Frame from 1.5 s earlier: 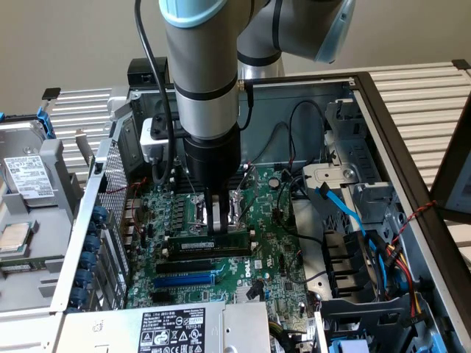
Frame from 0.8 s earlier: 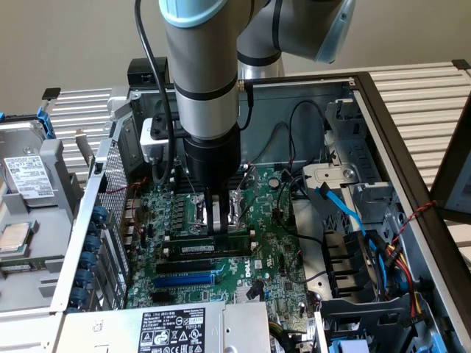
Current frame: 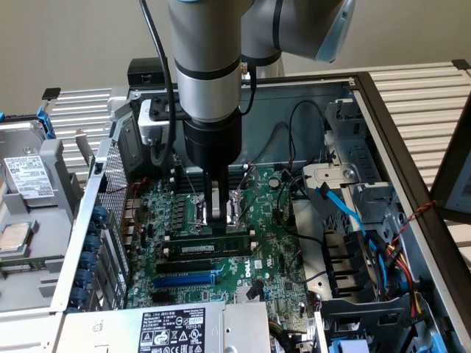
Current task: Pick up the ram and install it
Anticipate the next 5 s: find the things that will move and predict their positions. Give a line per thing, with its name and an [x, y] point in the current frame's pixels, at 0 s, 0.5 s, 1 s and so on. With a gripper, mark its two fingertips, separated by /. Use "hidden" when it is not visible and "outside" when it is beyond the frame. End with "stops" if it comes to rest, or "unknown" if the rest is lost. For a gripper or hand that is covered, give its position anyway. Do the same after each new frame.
black two-finger gripper: [219, 235]/[219, 230] [219, 234]/[219, 229] [219, 233]/[219, 229] [219, 233]/[219, 228] [219, 233]/[219, 228] [220, 233]/[220, 228] [226, 235]/[226, 231] [227, 238]/[227, 233] [227, 240]/[227, 235] [223, 239]/[223, 235] [219, 238]/[219, 234]

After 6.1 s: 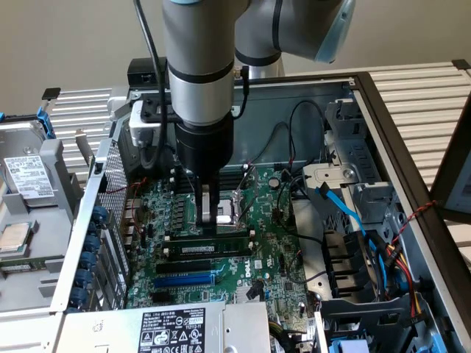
black two-finger gripper: [210, 237]/[210, 232] [206, 239]/[206, 234] [203, 240]/[203, 236] [199, 242]/[199, 238] [199, 244]/[199, 239] [199, 242]/[199, 238] [201, 240]/[201, 235] [207, 238]/[207, 234] stops

